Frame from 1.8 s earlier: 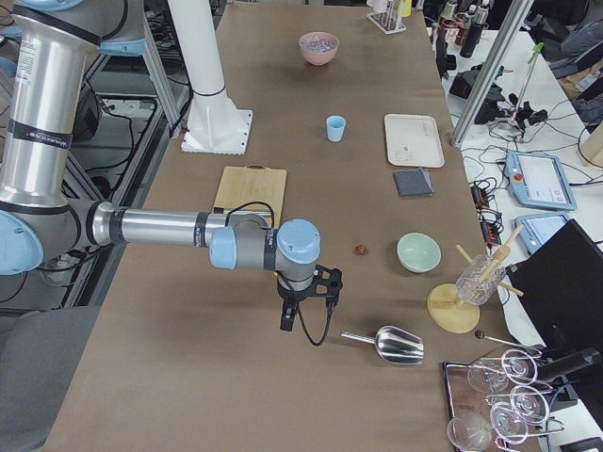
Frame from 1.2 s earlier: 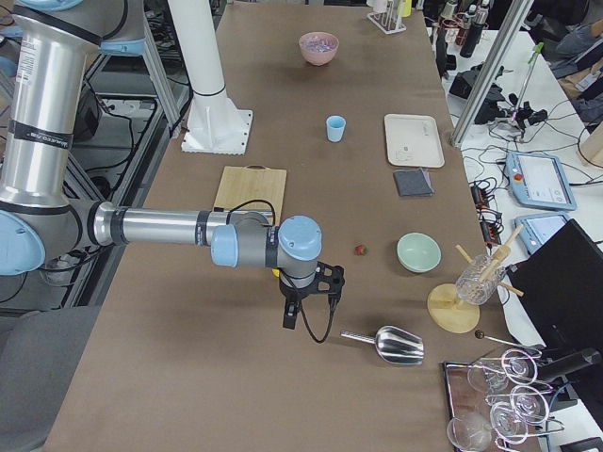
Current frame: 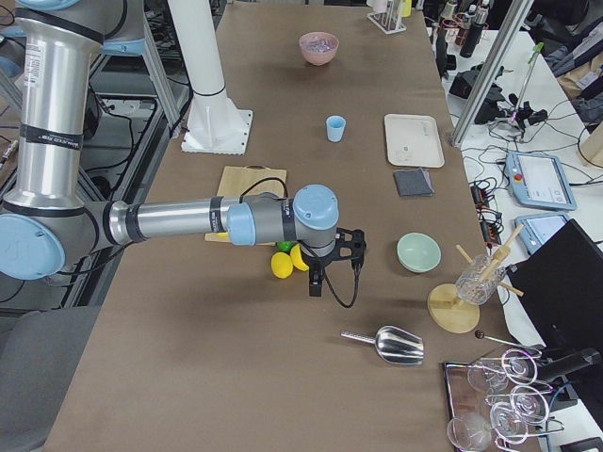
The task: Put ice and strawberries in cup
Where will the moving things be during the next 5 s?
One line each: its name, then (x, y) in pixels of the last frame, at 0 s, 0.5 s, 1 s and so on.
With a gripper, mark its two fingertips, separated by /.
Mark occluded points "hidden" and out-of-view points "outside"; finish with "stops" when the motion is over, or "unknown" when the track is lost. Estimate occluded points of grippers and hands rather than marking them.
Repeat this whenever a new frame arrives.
robot's left gripper: outside/(332, 1) outside/(334, 2) outside/(344, 1) outside/(350, 2) (347, 16)/(344, 21) (334, 28)/(332, 35) (328, 37)/(324, 46) (324, 45)/(319, 53) (321, 46)/(316, 53) stops
robot's right gripper: (319, 259)/(317, 290) (331, 254)/(329, 286) stops

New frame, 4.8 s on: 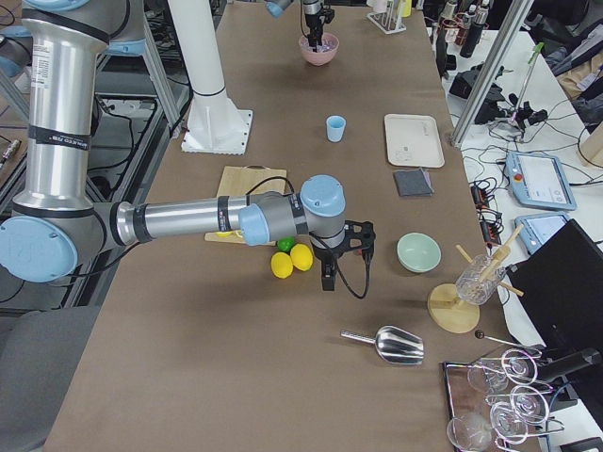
clear ice cube: (318, 49) (317, 49) (317, 50) (324, 46) (331, 43) (338, 42) (341, 69) (339, 97) (336, 108) (334, 117) hidden
robot's left gripper: (319, 48)/(315, 55) (319, 50)/(315, 55) (320, 52)/(317, 55) (320, 51)/(317, 54) (325, 43)/(322, 46) (340, 43)/(337, 45) (343, 68)/(341, 69) (341, 97)/(339, 98) (338, 111)/(337, 113) (334, 118)/(332, 119) (336, 117)/(335, 118)

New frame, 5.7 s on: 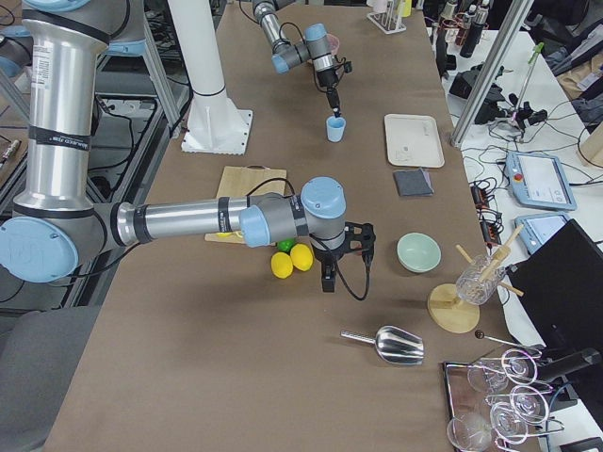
robot's left gripper: (339, 118)/(338, 120) (338, 114)/(336, 117) (339, 104)/(338, 107) (338, 76)/(336, 83) (339, 53)/(335, 62) (338, 40)/(332, 49) (330, 38)/(325, 46) (326, 41)/(321, 47) (323, 46)/(318, 51) (320, 49)/(315, 54) (317, 48)/(312, 54)

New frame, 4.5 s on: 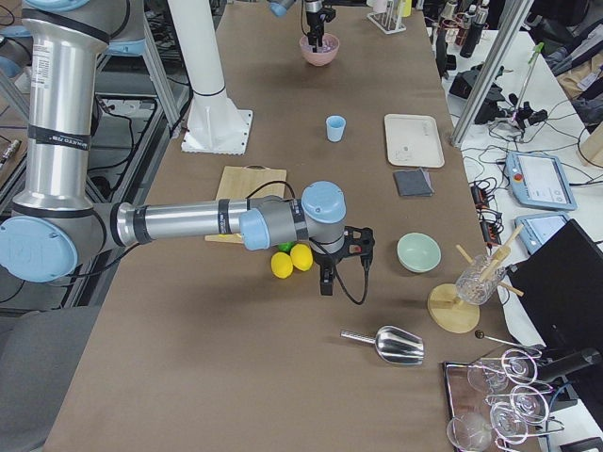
clear ice cube: (313, 49) hidden hidden hidden (312, 50) (319, 52) (329, 56) (337, 63) (336, 82) (336, 102) hidden
robot's left gripper: (320, 49)/(315, 54) (317, 48)/(312, 54) (315, 50)/(310, 55) (314, 52)/(311, 55) (313, 52)/(311, 54) (317, 49)/(315, 50) (333, 51)/(331, 51) (336, 65)/(335, 65) (335, 95)/(334, 95) (335, 109)/(335, 109) (335, 114)/(334, 114)

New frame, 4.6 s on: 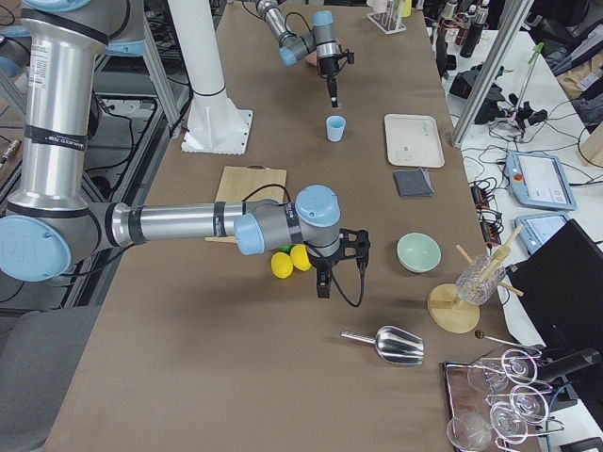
robot's left gripper: (334, 111)/(334, 111) (335, 115)/(335, 115) (335, 120)/(334, 121) (339, 118)/(338, 119) (340, 117)/(340, 118) (340, 111)/(337, 113) (347, 77)/(346, 79) (354, 31)/(350, 35) outside/(350, 2) outside/(346, 0) outside/(342, 2)
robot's right gripper: (328, 262)/(326, 293) (328, 262)/(326, 293) (327, 261)/(326, 292) (327, 261)/(326, 292) (327, 262)/(326, 293) (328, 262)/(326, 292) (335, 253)/(333, 283) (348, 232)/(345, 259) (356, 212)/(353, 235) (361, 219)/(360, 241) (363, 233)/(362, 256)

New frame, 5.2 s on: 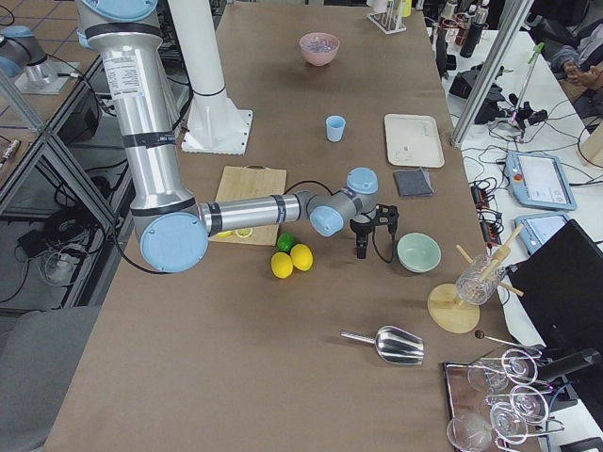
robot's right gripper: (362, 236)/(362, 258) (359, 240)/(358, 259) (359, 242)/(358, 260) (360, 243)/(359, 251) (369, 214)/(369, 221) (364, 170)/(364, 177) (349, 130)/(349, 137) (337, 117)/(337, 123) (332, 116)/(331, 122) (332, 108)/(330, 124) (337, 120)/(332, 136)

